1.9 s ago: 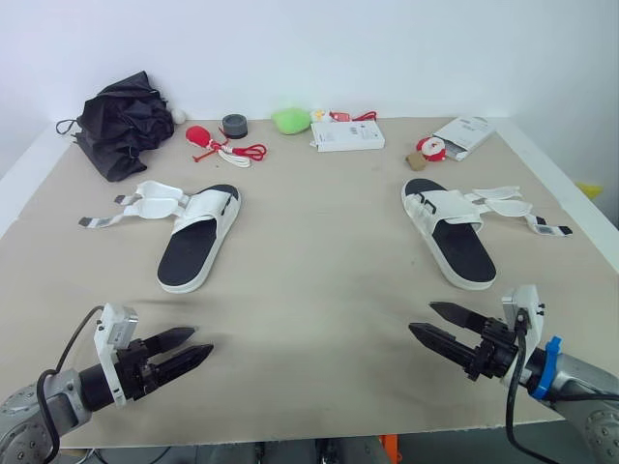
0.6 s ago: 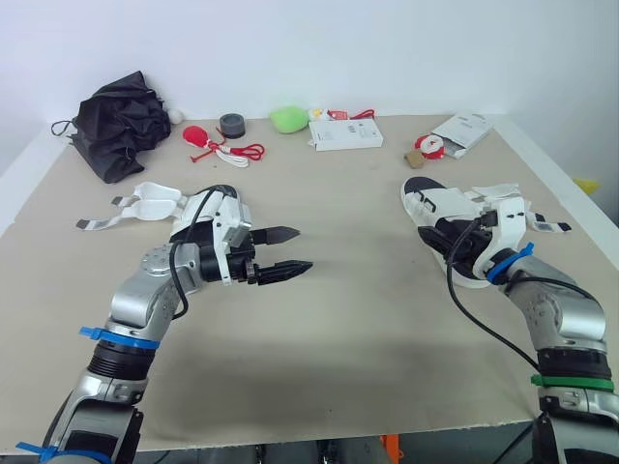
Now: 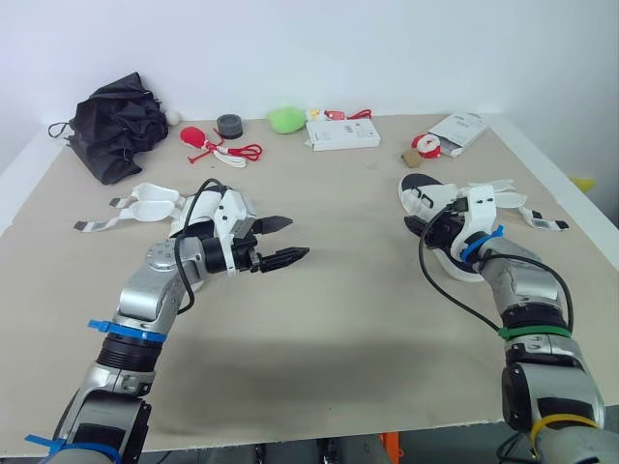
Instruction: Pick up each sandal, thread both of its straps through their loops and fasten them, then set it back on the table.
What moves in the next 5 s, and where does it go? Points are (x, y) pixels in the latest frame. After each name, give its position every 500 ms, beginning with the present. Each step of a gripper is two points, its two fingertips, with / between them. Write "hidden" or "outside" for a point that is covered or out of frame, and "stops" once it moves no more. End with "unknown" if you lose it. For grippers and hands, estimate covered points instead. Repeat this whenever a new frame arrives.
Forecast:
white sandal with black footbed: (453, 219) (454, 217) (404, 246) (363, 282) (357, 275) (357, 271) (356, 274) (354, 274) (355, 273) (359, 273) (367, 275)
left gripper: (294, 220)/(310, 249) (284, 218)/(301, 245) (271, 218)/(282, 245) (269, 233)/(275, 265) (274, 241)/(278, 274) (286, 258)/(288, 283) (297, 269)/(301, 275) (306, 276)/(309, 283) (309, 281)/(310, 286) (315, 284)/(315, 288) (321, 284)/(321, 289)
right gripper: (404, 218)/(431, 208) (416, 210)/(434, 203) (380, 257)/(399, 243) (356, 312)/(370, 291) (353, 305)/(366, 284) (351, 301)/(365, 280) (349, 305)/(363, 282) (348, 305)/(363, 283) (348, 302)/(363, 281) (359, 308)/(372, 281) (374, 302)/(383, 272)

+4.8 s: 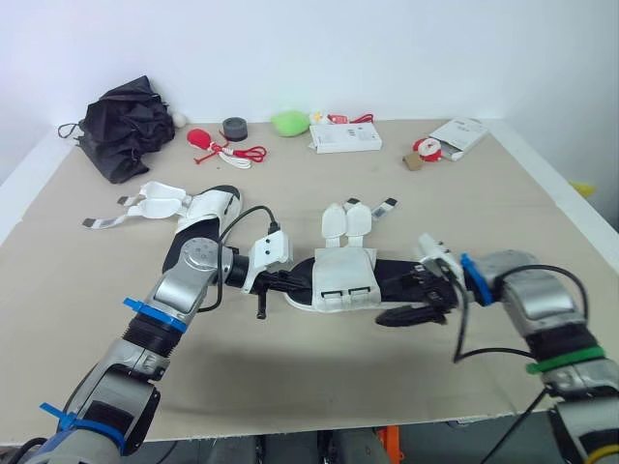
white sandal with black footbed: (366, 276) (369, 274) (370, 273) (370, 273) (369, 273) (368, 272) (368, 272) (369, 272) (371, 275) (375, 281) (379, 287)
right gripper: (375, 320)/(384, 283) (371, 276)/(380, 254) (357, 241)/(367, 234) (336, 215)/(346, 220) (334, 192)/(343, 199) (341, 182)/(347, 188) (343, 178)/(346, 180) (339, 198)/(341, 195) (343, 228)/(343, 229) (351, 231)/(348, 242) (360, 233)/(353, 255)

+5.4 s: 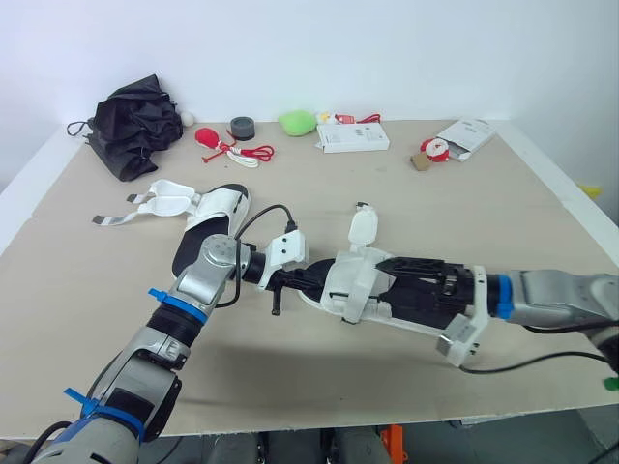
white sandal with black footbed: (382, 289) (381, 290) (382, 281) stops
right gripper: (375, 266)/(379, 295) (429, 248)/(422, 297) (352, 341)/(371, 314) (339, 343)/(356, 318) (339, 334)/(346, 328) (345, 320)/(348, 322) (355, 301)/(358, 303) (365, 283)/(368, 285) (365, 271)/(368, 273) stops

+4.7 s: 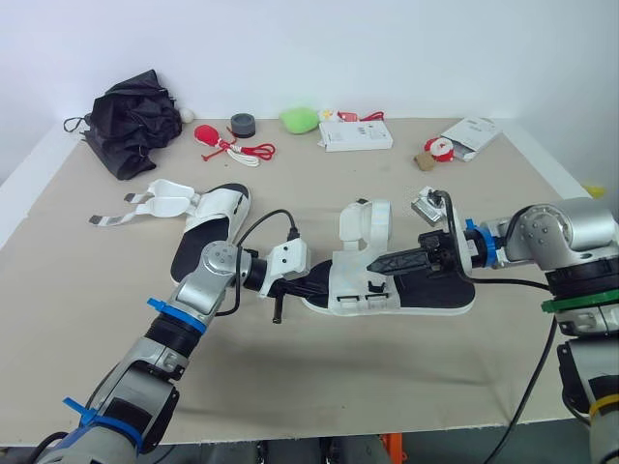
white sandal with black footbed: (383, 277) (382, 278) (385, 287) stops
right gripper: (367, 268)/(369, 270) (367, 273)/(369, 275) (369, 286)/(372, 288) (363, 291)/(366, 293) (359, 282)/(362, 284) (368, 281)/(371, 283) (373, 280)/(375, 281) (366, 273)/(369, 275) (359, 266)/(362, 268) (363, 280)/(366, 281) (364, 281)/(367, 283)

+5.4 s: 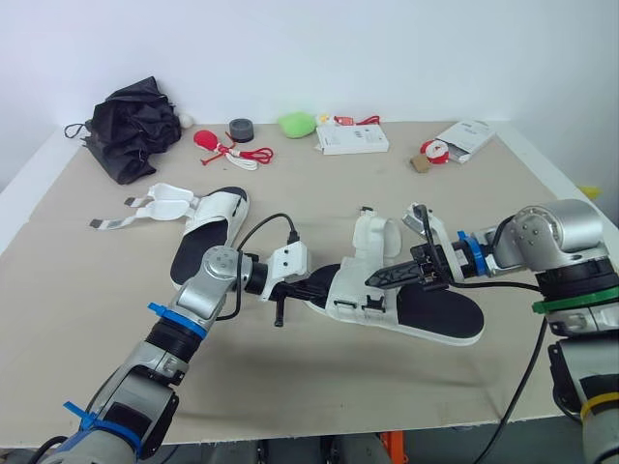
white sandal with black footbed: (389, 293) (389, 292) (389, 292) (389, 293) (389, 294) (390, 295) (390, 294) (391, 294) (392, 296) (395, 300) (397, 303)
right gripper: (365, 282)/(368, 284) (365, 277)/(368, 279) (364, 277)/(367, 279) (362, 293)/(365, 294) (367, 293)/(372, 292) (374, 287)/(382, 282) (370, 301)/(376, 297) (366, 314)/(371, 313) (360, 302)/(364, 302) (353, 271)/(356, 273) (354, 246)/(363, 259)

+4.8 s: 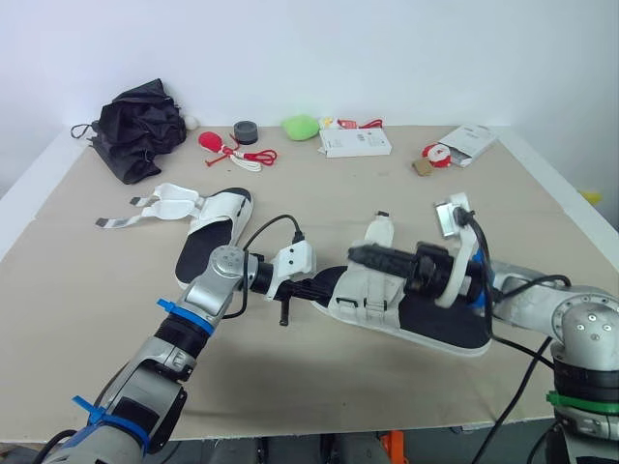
white sandal with black footbed: (397, 303) (398, 304) (398, 303) (397, 304) (394, 292) (392, 282) (391, 278) (388, 278) (383, 276) stops
right gripper: (348, 252)/(351, 255) (363, 238)/(382, 265) (378, 219)/(399, 248) (351, 296)/(356, 299) (366, 267)/(370, 270) (371, 226)/(379, 230) (359, 210)/(374, 218) (341, 214)/(354, 220) (327, 203)/(335, 207) (323, 192)/(329, 197) (327, 191)/(331, 195)

